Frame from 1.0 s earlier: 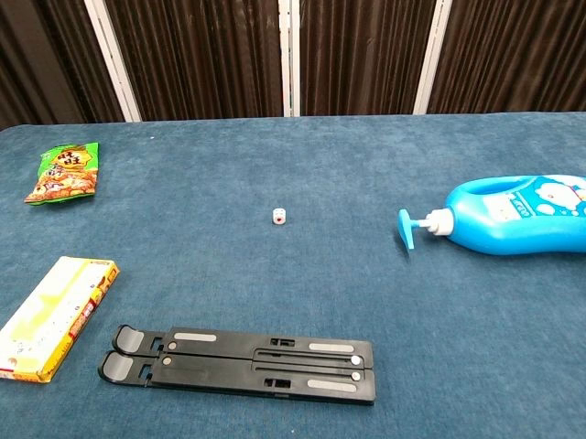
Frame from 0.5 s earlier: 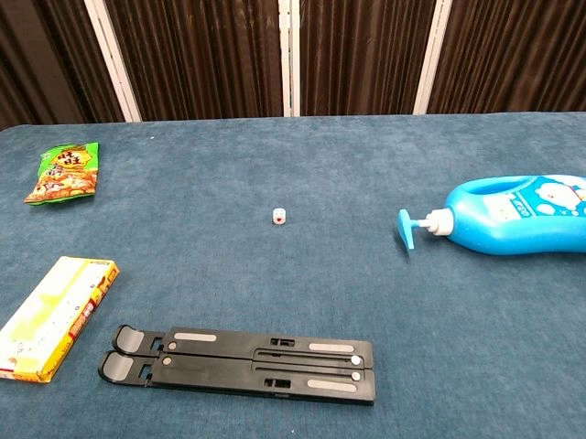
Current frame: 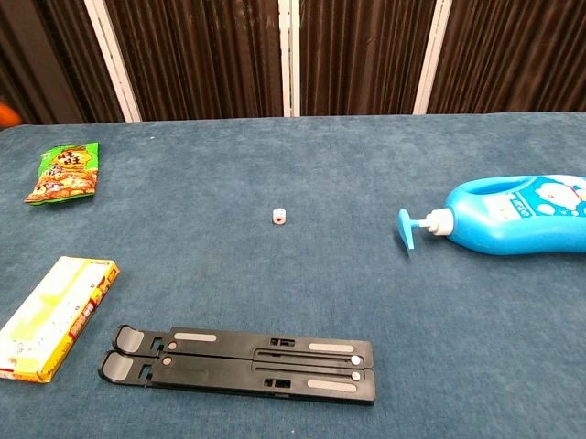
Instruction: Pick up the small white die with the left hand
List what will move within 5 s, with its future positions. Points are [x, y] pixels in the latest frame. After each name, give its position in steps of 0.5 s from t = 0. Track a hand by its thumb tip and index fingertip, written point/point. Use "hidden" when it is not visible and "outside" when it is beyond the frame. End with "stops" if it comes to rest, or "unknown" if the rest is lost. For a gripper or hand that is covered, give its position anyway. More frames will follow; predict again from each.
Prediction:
small white die: [279, 216] [279, 216] [279, 216] [279, 216] [279, 216] [279, 216] [279, 215] [268, 190] [223, 160] [224, 191] [301, 311]
left robot hand: [0, 169]/[19, 122] [161, 176]/[182, 140] [233, 194]/[247, 168] [267, 217]/[280, 194] [267, 225]/[279, 204] [273, 226]/[283, 208] [277, 223]/[285, 211] [266, 197]/[276, 187] [220, 168]/[234, 156] [192, 154]/[221, 114] [168, 154]/[207, 81]

